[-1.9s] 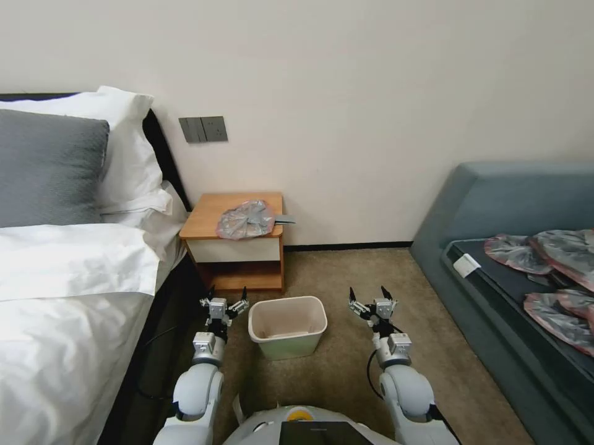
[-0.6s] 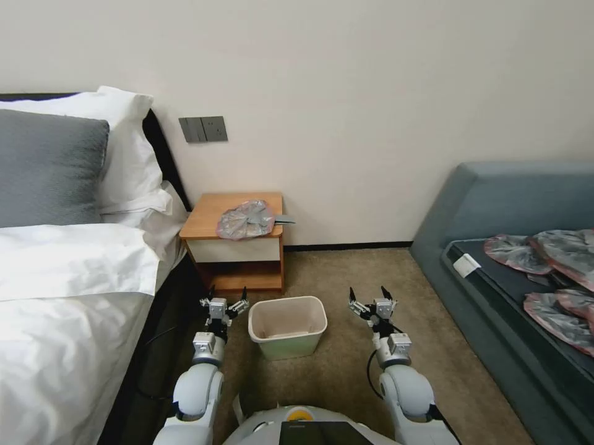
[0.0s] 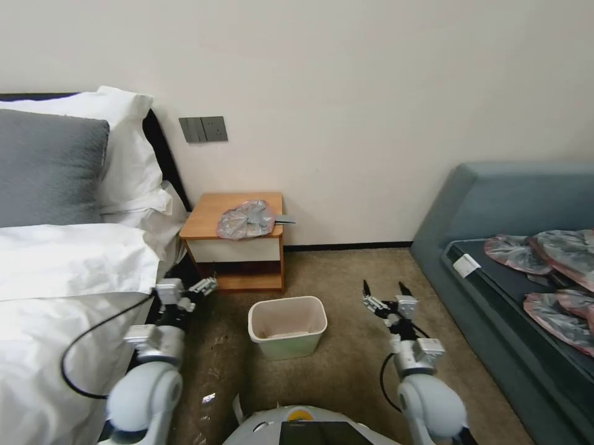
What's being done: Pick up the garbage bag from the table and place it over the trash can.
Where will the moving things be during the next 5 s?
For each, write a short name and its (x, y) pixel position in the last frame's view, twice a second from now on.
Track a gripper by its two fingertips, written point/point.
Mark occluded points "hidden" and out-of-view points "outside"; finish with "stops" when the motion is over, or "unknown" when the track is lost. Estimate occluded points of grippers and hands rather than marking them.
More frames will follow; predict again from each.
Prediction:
gray garbage bag with red trim: (248, 220) (248, 220) (248, 220) (248, 220) (248, 220) (248, 220) (248, 220) (248, 220) (248, 220) (247, 225) (244, 247)
robot's left gripper: (181, 267)/(217, 265) (169, 266)/(210, 265) (169, 271)/(209, 270) (164, 273)/(206, 271) (160, 275)/(202, 271) (157, 275)/(200, 271) (152, 275)/(195, 270) (150, 278)/(194, 274) (151, 279)/(195, 274) (151, 278)/(195, 274) (153, 273)/(196, 270)
robot's right gripper: (396, 284)/(362, 282) (426, 281)/(386, 275) (407, 273)/(373, 268) (386, 259)/(362, 252) (360, 248)/(342, 239) (326, 235)/(317, 219) (304, 231)/(298, 212) (293, 228)/(288, 213) (289, 221)/(287, 216) (290, 217)/(290, 217) (289, 235)/(289, 235)

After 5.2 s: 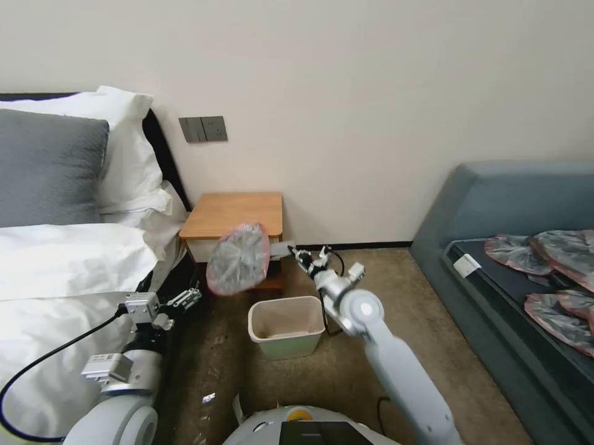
gray garbage bag with red trim: (241, 259) (252, 321) (250, 332) (249, 330) (248, 328) (251, 327) (253, 326) (256, 324) (264, 323) (271, 322) (275, 319)
robot's left gripper: (153, 273)/(197, 270) (153, 272)/(198, 269) (153, 274)/(197, 271) (154, 272)/(199, 269) (174, 274)/(213, 274) (202, 288)/(237, 289) (222, 312)/(245, 312) (225, 311)/(245, 311) (233, 310)/(253, 311) (240, 314)/(259, 314) (245, 309)/(263, 309)
robot's right gripper: (289, 245)/(288, 245) (289, 293)/(289, 293) (294, 309)/(293, 308) (310, 311)/(302, 299) (326, 310)/(313, 290) (332, 306)/(320, 286) (341, 305)/(329, 284) (340, 307)/(328, 286) stops

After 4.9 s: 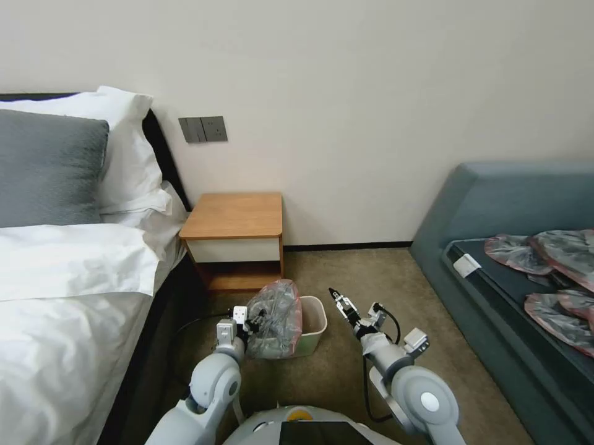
gray garbage bag with red trim: (275, 320) (274, 316) (273, 312) (273, 312) (274, 306) (275, 298) stops
light green trash can: (288, 326) (288, 326) (287, 326) (288, 327) (290, 317) (292, 304) stops
robot's left gripper: (245, 310)/(263, 310) (246, 310)/(262, 310) (247, 315)/(263, 314) (252, 317)/(258, 316) (256, 296)/(258, 295) (256, 286)/(257, 286) (255, 283)/(257, 283) stops
robot's right gripper: (343, 310)/(331, 289) (343, 311)/(330, 290) (342, 311)/(330, 291) (342, 311)/(329, 291) (338, 296)/(324, 278) (316, 297)/(296, 287) (312, 296)/(288, 290) (313, 291)/(288, 286) (311, 287)/(286, 283) (311, 283)/(286, 282) (314, 281)/(288, 281)

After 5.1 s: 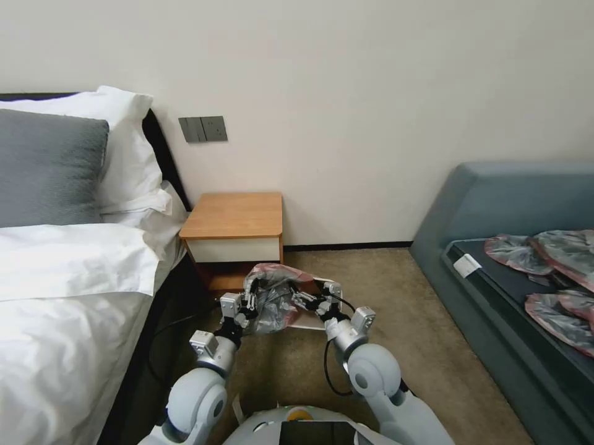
gray garbage bag with red trim: (278, 296) (278, 297) (278, 297) (275, 298) (272, 301) (273, 299) (278, 292) (281, 287) (281, 284) (279, 279) (274, 268)
light green trash can: (295, 303) (296, 303) (297, 302) (296, 302) (288, 299) (281, 292) (279, 289) (282, 290) (282, 289) (279, 281) (274, 271)
robot's left gripper: (256, 279)/(258, 279) (257, 280)/(258, 280) (258, 281)/(259, 281) (256, 280)/(258, 280) (247, 281)/(249, 281) (243, 280)/(244, 280) (236, 276)/(238, 275) (243, 274)/(244, 274) (243, 270)/(244, 270) (240, 268)/(241, 268) (231, 265)/(232, 264)
robot's right gripper: (315, 281)/(289, 281) (311, 278)/(287, 279) (302, 277)/(292, 278) (297, 280)/(297, 280) (299, 278)/(299, 278) (313, 271)/(313, 271) (324, 265)/(324, 265) (333, 250)/(333, 250) (334, 254)/(334, 254) (339, 258)/(332, 258) (350, 256)/(334, 248)

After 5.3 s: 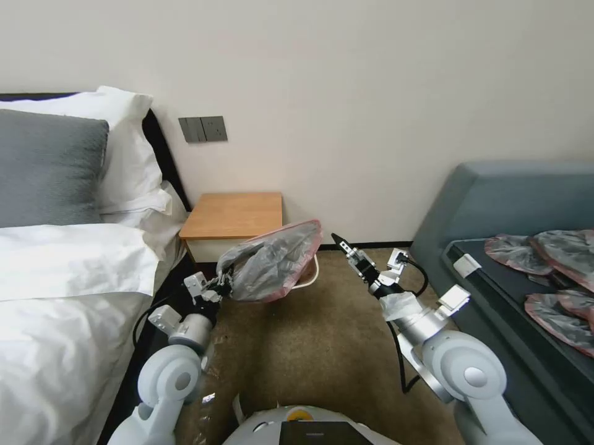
robot's left gripper: (231, 263)/(232, 263) (228, 262)/(229, 262) (227, 260)/(228, 260) (227, 258)/(228, 258) (228, 258)/(229, 257) (228, 257)/(229, 257) (225, 255)/(226, 254) (223, 251)/(224, 250) (222, 249)/(223, 249) (226, 252)/(227, 251) (230, 253)/(231, 253)
robot's right gripper: (345, 250)/(334, 236) (326, 242)/(318, 227) (321, 238)/(313, 224) (315, 235)/(311, 228) (313, 233)/(313, 233) (316, 236)/(316, 236) (320, 249)/(320, 249) (321, 262)/(321, 262) stops

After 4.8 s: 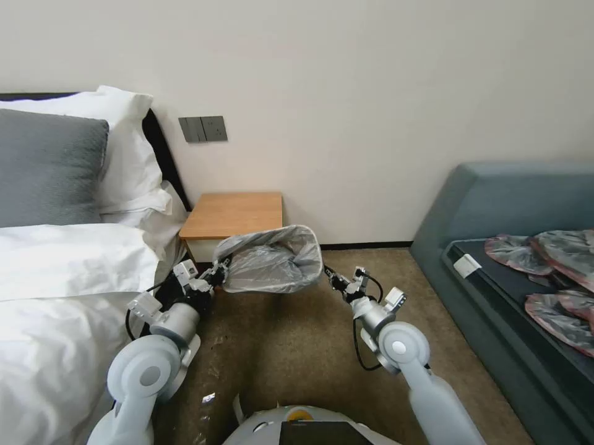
gray garbage bag with red trim: (268, 261) (268, 258) (263, 255) (265, 262) (270, 271) (272, 277) (270, 275) (269, 274) (270, 272) stops
light green trash can: (268, 260) (267, 258) (262, 255) (265, 262) (270, 271) (272, 277) (270, 275) (269, 274) (270, 272) stops
robot's right gripper: (324, 265)/(323, 265) (325, 265)/(325, 264) (335, 268)/(325, 263) (346, 242)/(325, 238) (299, 237)/(273, 254) (260, 257)/(249, 271) (260, 272)/(260, 272) (260, 269)/(260, 269) (257, 268)/(257, 269) (263, 265)/(263, 265) (264, 264)/(264, 264)

